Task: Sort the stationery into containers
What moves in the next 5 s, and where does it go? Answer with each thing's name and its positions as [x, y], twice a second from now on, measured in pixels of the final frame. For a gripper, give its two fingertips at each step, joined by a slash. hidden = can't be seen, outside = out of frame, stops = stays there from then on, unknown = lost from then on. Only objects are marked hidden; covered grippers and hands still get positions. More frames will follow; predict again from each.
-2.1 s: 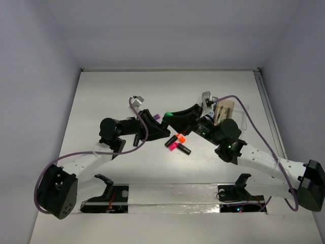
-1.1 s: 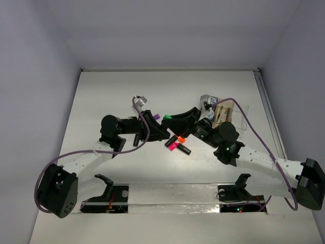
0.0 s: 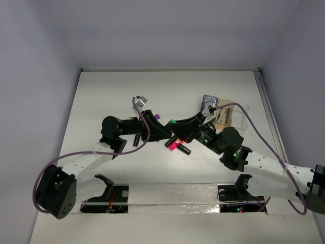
green highlighter with black body: [164, 132] [168, 149] [174, 177] [174, 179] [175, 179] [175, 178] [174, 173] [167, 160] [167, 150] [164, 133] [163, 132]
green highlighter cap: [172, 124] [173, 122] [174, 124] hidden hidden hidden hidden hidden hidden hidden [174, 160]
robot's left gripper: [171, 132]/[171, 134] [172, 126]/[171, 128] [171, 123]/[171, 126] [167, 124]/[167, 125] [174, 146]/[175, 147] [179, 173]/[183, 178] [177, 170]/[181, 172] [167, 155]/[170, 155] [165, 138]/[167, 138] [161, 125]/[163, 125] [158, 124]/[159, 123]
robot's right gripper: [165, 127]/[166, 126] [166, 125]/[167, 124] [168, 126]/[169, 125] [177, 150]/[179, 150] [186, 165]/[188, 164] [194, 157]/[196, 157] [195, 157]/[197, 157] [194, 157]/[196, 157] [184, 157]/[186, 157] [179, 161]/[184, 160] [176, 149]/[177, 149]

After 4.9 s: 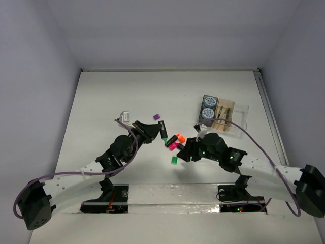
green highlighter with black body: [163, 132] [163, 131] [164, 133] [166, 134] [170, 152] [170, 157] [167, 151] [160, 134] [158, 126] stops
robot's left gripper: [159, 125]/[161, 124] [158, 124]/[159, 123] [159, 126]/[160, 125] [157, 131]/[161, 130] [159, 144]/[164, 146] [170, 152]/[172, 154] [168, 150]/[169, 151] [153, 127]/[154, 127] [155, 122]/[155, 122] [155, 123]/[155, 123] [158, 125]/[158, 125]
robot's right gripper: [177, 155]/[182, 153] [165, 142]/[171, 138] [162, 136]/[164, 135] [165, 137]/[166, 136] [172, 156]/[171, 155] [172, 159]/[172, 159] [172, 155]/[171, 154] [178, 145]/[179, 138] [167, 133]/[171, 130] [163, 127]/[166, 126] [161, 125]/[162, 124]

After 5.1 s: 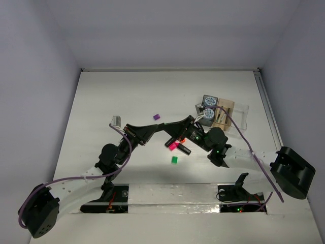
green highlighter with black body: [158, 128] [159, 126] [159, 126] [158, 130] [156, 130] [153, 125] [152, 125] [154, 127] stops
robot's left gripper: [158, 125]/[158, 124] [158, 129]/[158, 128] [157, 133]/[157, 132] [157, 132]/[157, 131] [157, 132]/[157, 131] [155, 127]/[155, 127] [150, 124]/[151, 124] [154, 127]/[154, 127] [153, 129]/[154, 129] stops
robot's right gripper: [161, 125]/[162, 124] [162, 120]/[163, 119] [160, 125]/[161, 125] [160, 129]/[160, 129] [159, 129]/[159, 128] [162, 131]/[164, 130] [175, 152]/[175, 152] [172, 160]/[179, 160] [170, 159]/[175, 158] [171, 158]/[175, 157] [169, 157]/[171, 157]

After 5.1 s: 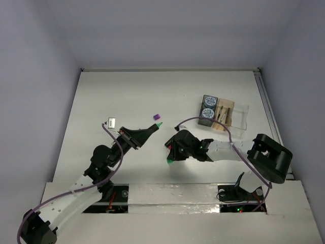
green highlighter with black body: [152, 129] [153, 137] [153, 137] [152, 135] [149, 133] [146, 130] [141, 122] stops
green highlighter cap: [170, 160] [174, 159] [170, 156] [166, 155] [171, 153] hidden hidden hidden hidden hidden hidden
robot's left gripper: [151, 129]/[152, 129] [152, 137]/[153, 137] [151, 136]/[152, 135] [153, 135]/[153, 134] [147, 131]/[148, 131] [147, 132]/[148, 132] [140, 123]/[141, 123] stops
robot's right gripper: [169, 158]/[172, 157] [175, 156]/[177, 156] [170, 148]/[171, 148] [171, 151]/[171, 151] [170, 153]/[175, 152] [170, 157]/[178, 151] [167, 157]/[173, 151] [165, 155]/[170, 149] [164, 152]/[169, 146] [167, 154]/[171, 148] [166, 154]/[170, 149]

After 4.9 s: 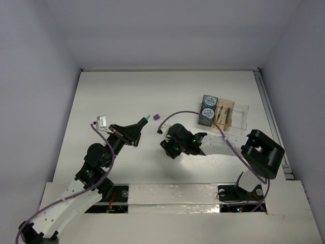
green highlighter with black body: [142, 123] [142, 123] [142, 124] [152, 132] [157, 131] [157, 130] stops
green highlighter cap: hidden hidden [166, 140] [178, 122] [179, 122] [177, 123] [174, 123] [173, 123] [171, 124] [168, 124] [165, 123]
robot's left gripper: [141, 124]/[142, 123] [141, 124]/[143, 124] [141, 124]/[143, 124] [153, 133]/[154, 133] [155, 131]/[156, 131] [157, 130]/[157, 130] stops
robot's right gripper: [166, 154]/[171, 149] [166, 152]/[168, 149] [166, 147]/[167, 145] [179, 117]/[181, 116] [179, 122]/[179, 122] [177, 121]/[176, 121] [173, 122]/[173, 122] [172, 122]/[172, 122] [173, 121]/[172, 121] [168, 124]/[168, 124] [165, 123]/[165, 123]

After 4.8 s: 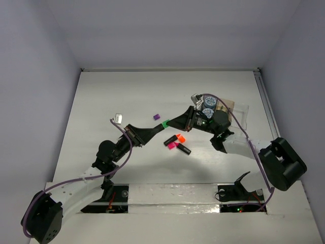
green highlighter with black body: [157, 129] [156, 128] [158, 132] [161, 137] [160, 137] [162, 138] [160, 139] [159, 140] [158, 139] [155, 131] [155, 128]
green highlighter cap: [166, 124] [164, 122] [159, 126] [154, 130] [161, 126] [165, 128] [164, 128] [164, 130] [164, 129] [160, 120] [158, 117]
robot's left gripper: [157, 129]/[158, 129] [156, 127]/[157, 127] [161, 132]/[161, 132] [163, 139]/[163, 140] [159, 137]/[159, 137] [160, 137]/[160, 137] [158, 135]/[158, 136] [159, 137]/[159, 137] [157, 135]/[158, 136] [153, 123]/[153, 123] [153, 124]/[154, 124]
robot's right gripper: [166, 124]/[166, 124] [163, 121]/[163, 122] [158, 122]/[158, 122] [154, 131]/[154, 130] [160, 126]/[161, 126] [164, 129]/[164, 128] [163, 130]/[163, 129] [162, 133]/[162, 133] [162, 134]/[162, 133] [158, 156]/[159, 154] [163, 143]/[165, 140]

